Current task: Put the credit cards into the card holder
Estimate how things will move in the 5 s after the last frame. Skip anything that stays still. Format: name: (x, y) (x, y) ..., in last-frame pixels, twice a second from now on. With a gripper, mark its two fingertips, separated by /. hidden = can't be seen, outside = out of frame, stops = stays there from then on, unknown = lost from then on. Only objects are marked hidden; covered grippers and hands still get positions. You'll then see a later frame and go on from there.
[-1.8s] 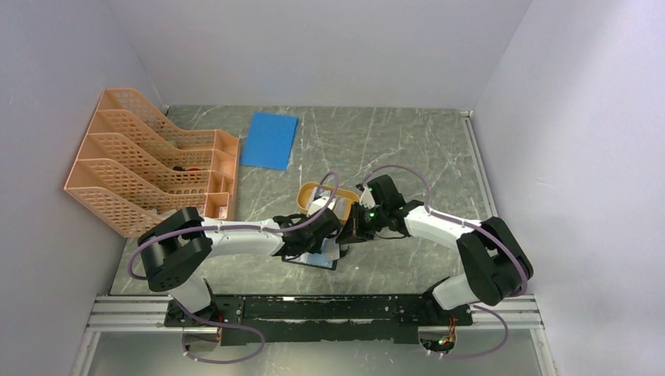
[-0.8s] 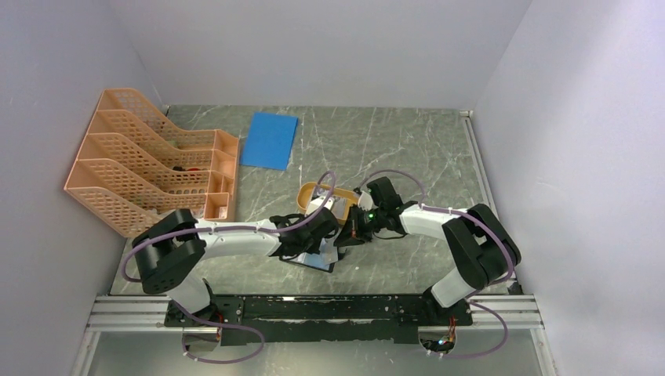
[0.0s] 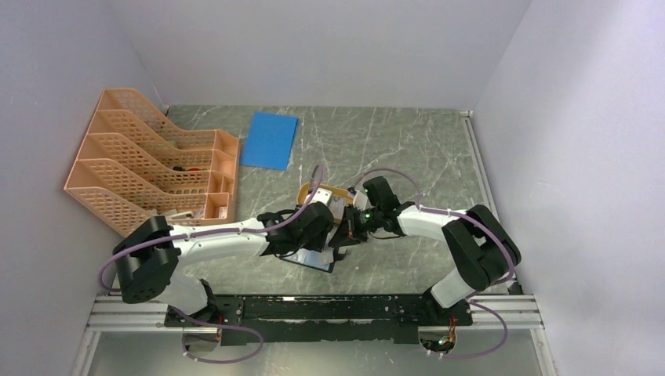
robot's left gripper: (308, 234)/(323, 240) (313, 237)/(317, 239) (299, 238)/(300, 238) (277, 237)/(289, 238) (280, 244)/(283, 245) (287, 248)/(287, 248) (285, 249)/(285, 249) (291, 247)/(291, 247) stops

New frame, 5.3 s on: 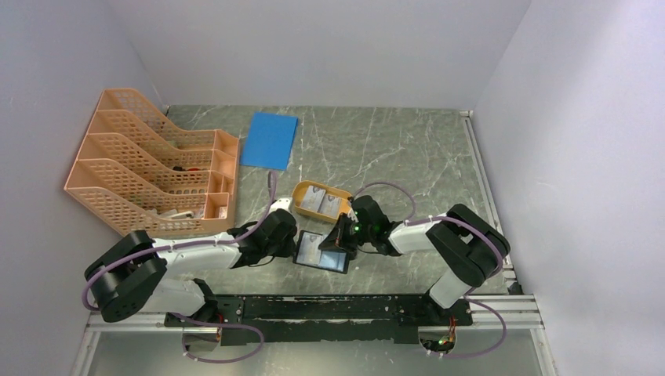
robot's left gripper: (295, 247)/(295, 247) (295, 247)/(295, 247) (294, 248)/(294, 248) (292, 249)/(292, 249) (298, 251)/(298, 251) (301, 250)/(301, 250) (285, 248)/(294, 249) (269, 226)/(288, 225) stops
robot's right gripper: (319, 247)/(320, 248) (321, 245)/(330, 249) (312, 247)/(316, 248) (322, 254)/(326, 254) (321, 253)/(326, 254) (319, 253)/(324, 254) (322, 238)/(334, 239) (319, 194)/(338, 200) (311, 196)/(326, 203) (314, 199)/(324, 204) (318, 201)/(322, 203)

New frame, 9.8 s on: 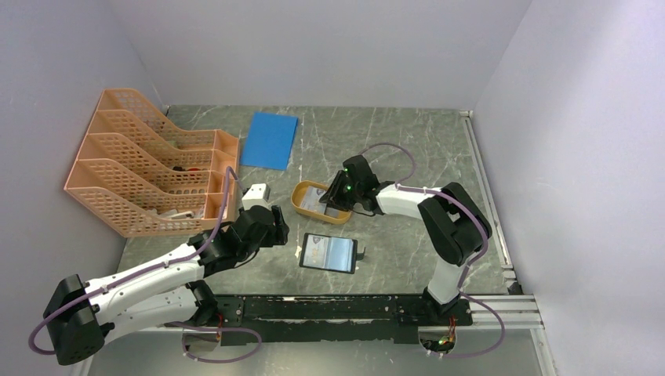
robot's left gripper: (269, 228)/(288, 228) (269, 228)/(288, 228) (270, 228)/(288, 228) (270, 228)/(288, 228) (270, 229)/(288, 229) (270, 229)/(288, 228) (270, 229)/(288, 228) (270, 229)/(288, 228) (270, 211)/(288, 208) (284, 198)/(301, 194) (286, 198)/(302, 195)

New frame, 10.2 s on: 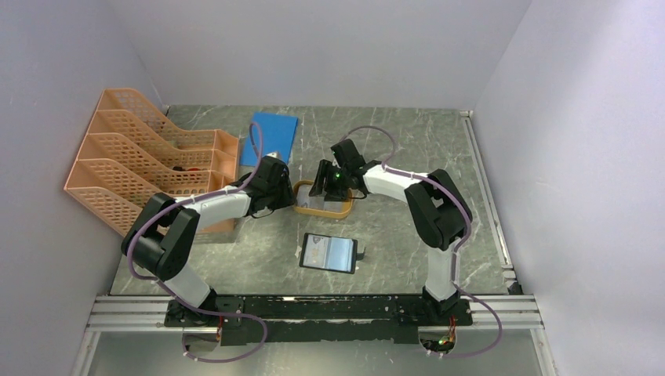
silver credit card: (315, 197) (313, 196) (317, 196) (324, 192) (330, 176) (330, 170) (329, 175) (326, 179) (319, 174) (311, 169) (309, 168)
robot's left gripper: (287, 203)/(296, 201) (287, 203)/(296, 201) (287, 203)/(296, 201) (286, 202)/(296, 199) (275, 156)/(293, 151) (299, 166)/(313, 154) (314, 170)/(322, 161) (321, 171)/(322, 169) (314, 168)/(314, 168) (299, 156)/(299, 156) (299, 161)/(299, 161)
robot's right gripper: (310, 195)/(324, 199) (304, 196)/(322, 199) (313, 196)/(320, 198) (327, 195)/(328, 195) (323, 172)/(324, 172) (342, 175)/(342, 175) (331, 180)/(331, 180) (328, 182)/(328, 181) (312, 201)/(331, 174) (342, 179)/(361, 168) (334, 169)/(334, 173)

